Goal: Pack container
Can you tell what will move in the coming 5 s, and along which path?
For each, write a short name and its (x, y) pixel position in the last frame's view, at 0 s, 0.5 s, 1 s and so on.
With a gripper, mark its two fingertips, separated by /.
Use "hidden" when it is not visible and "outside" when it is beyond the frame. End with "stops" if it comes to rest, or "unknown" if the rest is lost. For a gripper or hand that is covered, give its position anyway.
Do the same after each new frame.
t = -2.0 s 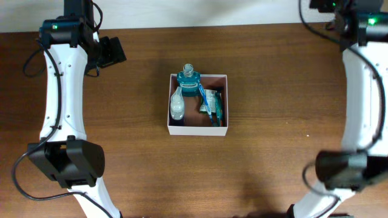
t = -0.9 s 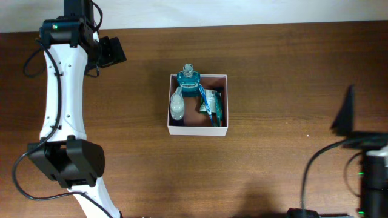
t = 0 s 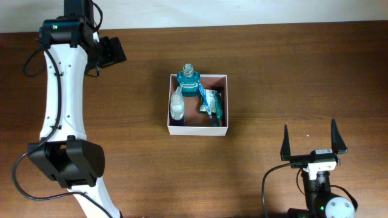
robot's left gripper: (90, 70)/(120, 59) (90, 70)/(120, 59) (90, 70)/(120, 59) (90, 70)/(120, 59) (90, 70)/(120, 59) (90, 70)/(120, 59) (90, 70)/(120, 59) (90, 70)/(120, 59) (88, 65)/(120, 54) (33, 84)/(81, 68) (10, 162)/(61, 145)
robot's right gripper: (286, 125)/(326, 120) (278, 128)/(315, 121) (272, 135)/(305, 128) stops

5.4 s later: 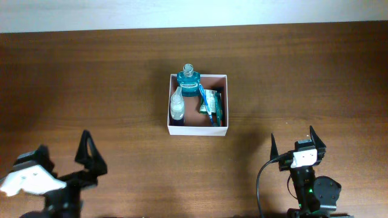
robot's left gripper: (46, 144)/(86, 130) (73, 128)/(105, 118) (86, 133)/(116, 125) (90, 140)/(119, 132) (93, 140)/(126, 136) stops

